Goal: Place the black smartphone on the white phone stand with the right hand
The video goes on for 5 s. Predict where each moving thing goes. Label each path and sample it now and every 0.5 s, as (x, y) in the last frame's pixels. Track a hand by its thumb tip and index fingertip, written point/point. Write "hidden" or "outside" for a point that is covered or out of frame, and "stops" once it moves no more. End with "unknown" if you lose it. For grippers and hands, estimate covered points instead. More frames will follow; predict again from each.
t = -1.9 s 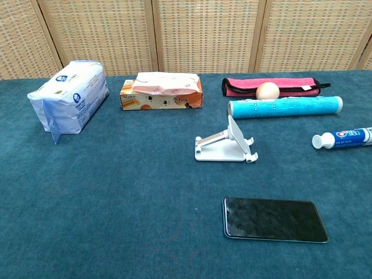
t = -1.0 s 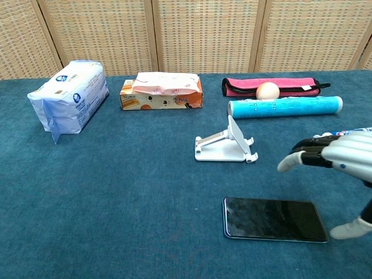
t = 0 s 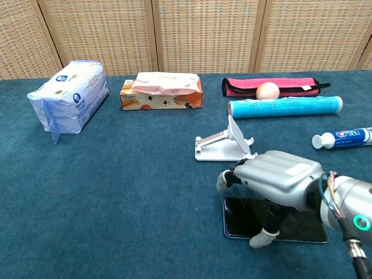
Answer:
black smartphone: (273, 220) (273, 220) (270, 214) (263, 207) (259, 159) (267, 85) (246, 82) (224, 102) (222, 110) (226, 116) (229, 120)
silver five-fingered robot hand: (252, 244)/(220, 188) (255, 245)/(224, 191) (248, 235)/(222, 189) (241, 228)/(214, 177) (240, 170)/(218, 121) (254, 81)/(244, 37) (234, 80)/(225, 35) (212, 105)/(199, 60) (210, 114)/(196, 72) (213, 119)/(200, 78) (217, 122)/(205, 82)

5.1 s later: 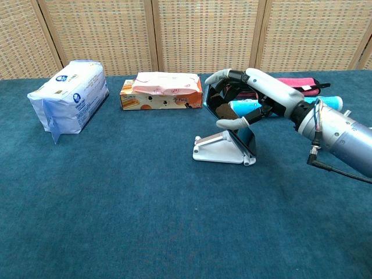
black smartphone: (230, 120) (233, 124) (230, 118) (224, 122) (224, 124) (226, 121) (229, 114) (222, 115) (222, 120) (222, 125) (223, 128)
white phone stand: (224, 145) (224, 145) (224, 145) (218, 146) stops
silver five-fingered robot hand: (218, 123)/(206, 83) (220, 127)/(209, 87) (217, 119)/(209, 78) (210, 125)/(203, 84) (210, 127)/(203, 86) (213, 125)/(207, 83) (217, 113)/(213, 70) (209, 115)/(207, 70) (207, 119)/(206, 76) (207, 126)/(204, 84) (212, 131)/(209, 75)

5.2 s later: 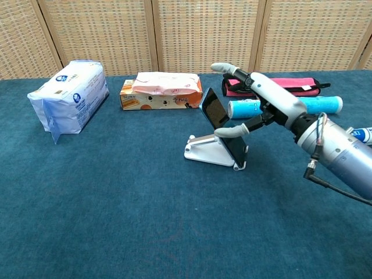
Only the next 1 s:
silver five-fingered robot hand: (216, 133)/(212, 67) (278, 120)/(259, 45) outside

